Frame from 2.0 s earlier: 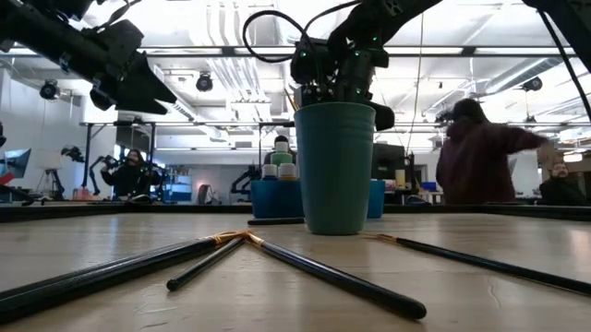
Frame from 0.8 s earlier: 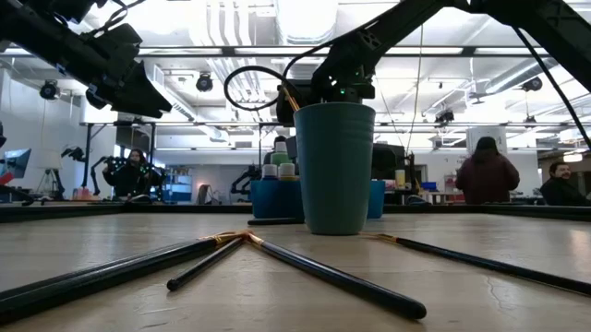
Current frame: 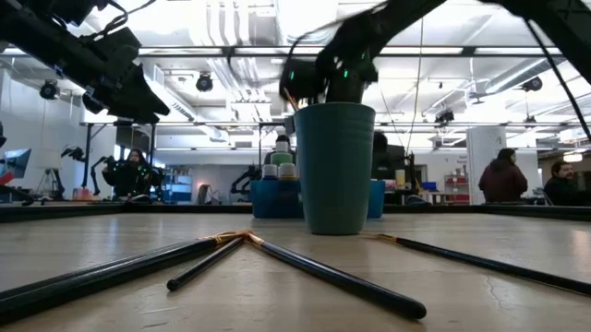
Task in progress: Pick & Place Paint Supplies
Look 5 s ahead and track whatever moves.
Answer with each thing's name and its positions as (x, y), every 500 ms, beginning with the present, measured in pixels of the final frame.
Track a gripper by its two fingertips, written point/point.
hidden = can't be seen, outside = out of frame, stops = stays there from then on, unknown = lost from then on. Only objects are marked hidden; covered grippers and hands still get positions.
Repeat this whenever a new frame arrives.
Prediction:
thin black paintbrush: (297, 192) (291, 107) (311, 52) hidden hidden (303, 2) (326, 18) (346, 46) (352, 80) (347, 110) (344, 125)
robot's left gripper: (158, 116)/(168, 109) (160, 118)/(170, 104) (172, 102)/(180, 77) stops
robot's right gripper: (323, 202)/(322, 202) (317, 113)/(317, 113) (331, 47)/(331, 47) outside outside outside outside (360, 19)/(360, 19) (359, 60)/(359, 60) (351, 88)/(350, 88) (348, 94)/(348, 94)

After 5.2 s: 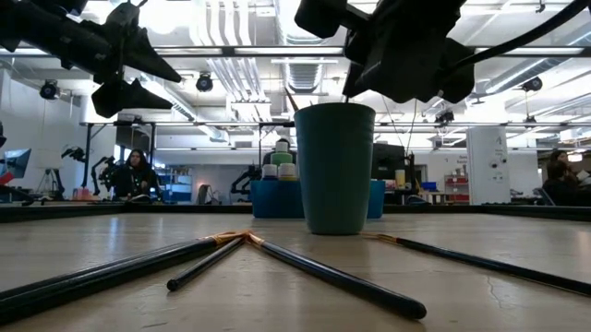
robot's left gripper: (171, 102)/(180, 77) (171, 102)/(180, 77) (171, 102)/(180, 77) (171, 104)/(179, 79) (171, 104)/(179, 79) (172, 100)/(181, 75) (186, 60)/(188, 27) (188, 15)/outside (183, 23)/outside (172, 59)/(161, 11) (178, 95)/(179, 45)
robot's right gripper: (349, 94)/(347, 93) (355, 87)/(339, 77) outside outside outside (427, 12)/(427, 12) outside outside outside outside (442, 10)/(442, 10)

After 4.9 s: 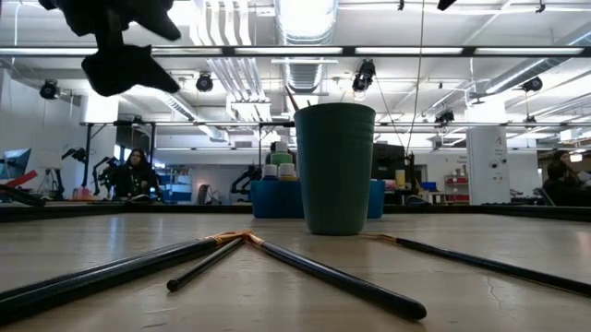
thick black paintbrush: (113, 266) (113, 266) (113, 266) (113, 266) (113, 266) (113, 266) (113, 266) (113, 266) (108, 255) (109, 251) (127, 248)
robot's left gripper: (177, 84)/(177, 33) (184, 132)/(204, 89) (220, 154)/(250, 116) (204, 160)/(241, 128) (201, 175)/(244, 139) (198, 199)/(244, 177) (194, 205)/(240, 194) (196, 214)/(242, 206) (193, 230)/(236, 226) (191, 240)/(233, 238) (199, 240)/(224, 239)

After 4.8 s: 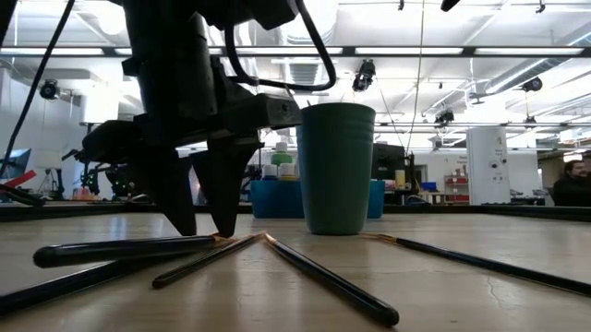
thick black paintbrush: (127, 249) (127, 247) (113, 248) (102, 230) (111, 175) (203, 122) (294, 69) (360, 26) (323, 28) (332, 62) (330, 98)
wide angled black paintbrush: (111, 270) (110, 269) (103, 261) (110, 260) stops
robot's left gripper: (192, 240)/(228, 239) (202, 241)/(217, 241) (206, 240)/(208, 240) (215, 222)/(215, 222) (232, 170)/(232, 170) outside outside outside outside outside (325, 20)/(325, 20)
robot's right gripper: (445, 11)/(445, 11) (445, 11)/(445, 11) (445, 11)/(445, 11) (445, 11)/(445, 11) (445, 11)/(445, 11) (442, 10)/(442, 10) (440, 9)/(440, 9) (441, 8)/(440, 8) (432, 5)/(432, 5) stops

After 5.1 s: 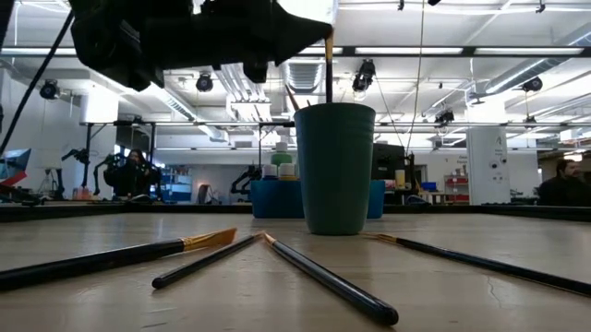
thick black paintbrush: (329, 103) (331, 128) (333, 152) stops
robot's left gripper: (326, 26)/(326, 26) (335, 63)/(335, 63) (338, 76)/(338, 75) (338, 74)/(341, 66) (326, 25)/(328, 7) (254, 1)/outside (194, 63)/(201, 29) (218, 141)/(241, 122) (203, 174)/(229, 169) (207, 199)/(234, 198) (210, 200)/(236, 199)

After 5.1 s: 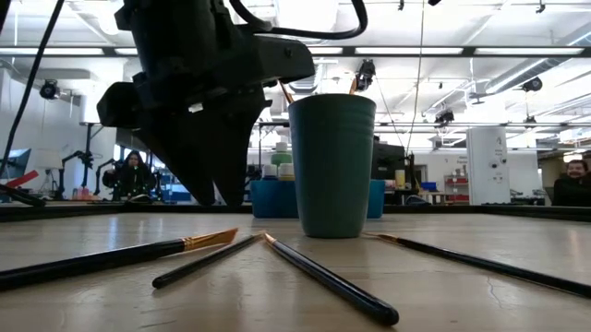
wide angled black paintbrush: (115, 257) (110, 259) (108, 259) (122, 211) (144, 131) (166, 51) (251, 11) (330, 19) (318, 59) (325, 94) (333, 129)
robot's left gripper: (209, 201)/(235, 200) (202, 226)/(227, 228) (201, 239)/(225, 242) (207, 241)/(214, 243) (210, 239)/(210, 239) (224, 79)/(224, 79) outside outside outside (356, 13)/(356, 13) (358, 45)/(358, 45)

